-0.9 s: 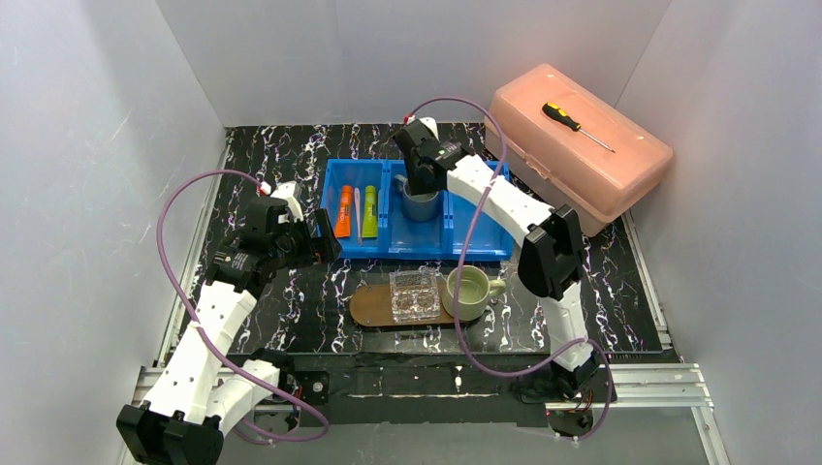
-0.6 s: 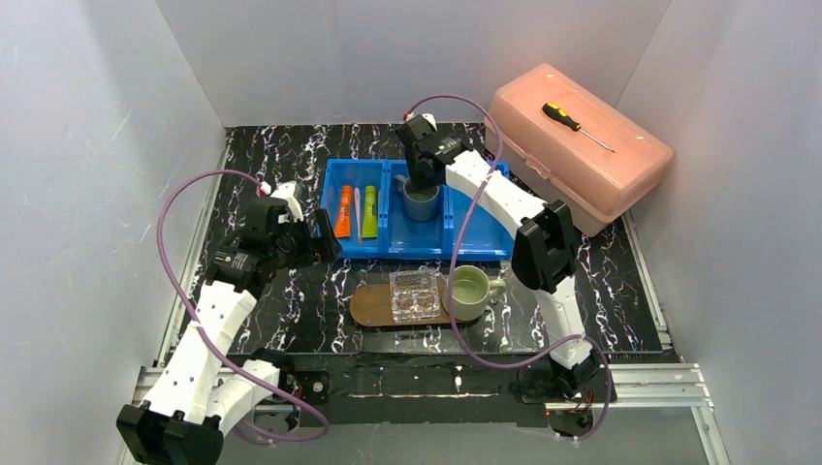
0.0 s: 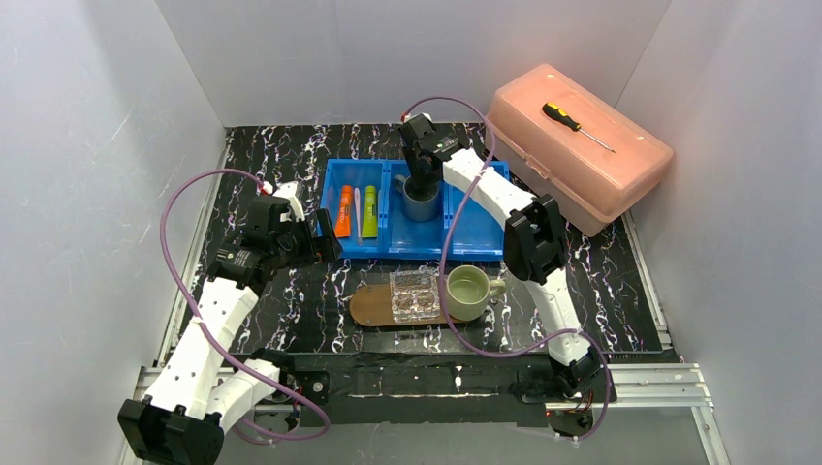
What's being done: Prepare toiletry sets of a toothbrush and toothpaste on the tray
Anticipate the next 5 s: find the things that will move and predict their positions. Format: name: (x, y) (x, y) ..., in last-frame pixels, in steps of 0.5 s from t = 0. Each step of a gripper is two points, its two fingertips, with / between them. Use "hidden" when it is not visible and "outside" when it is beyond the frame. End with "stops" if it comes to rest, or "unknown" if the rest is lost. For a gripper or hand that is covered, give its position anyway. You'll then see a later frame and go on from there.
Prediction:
grey mug: (419, 200) (419, 200) (418, 200) (413, 203) (410, 205) (412, 194) (402, 188) (381, 214) (366, 247) (360, 279) (359, 301)
robot's left gripper: (306, 253)/(342, 249) (307, 254)/(342, 250) (306, 255)/(342, 251) (306, 255)/(342, 251) (306, 255)/(342, 251) (305, 256)/(341, 252) (301, 254)/(337, 250) (277, 250)/(316, 242) (242, 257)/(282, 239) (230, 260)/(270, 240) (230, 260)/(270, 240)
robot's right gripper: (423, 180)/(439, 175) (419, 181)/(436, 175) (423, 180)/(433, 176) (424, 190)/(430, 187) (426, 192)/(427, 192) (429, 182)/(431, 181) (419, 171)/(421, 170) (389, 197)/(390, 195) (368, 228)/(369, 226) (359, 262)/(359, 260) (362, 281)/(363, 279)

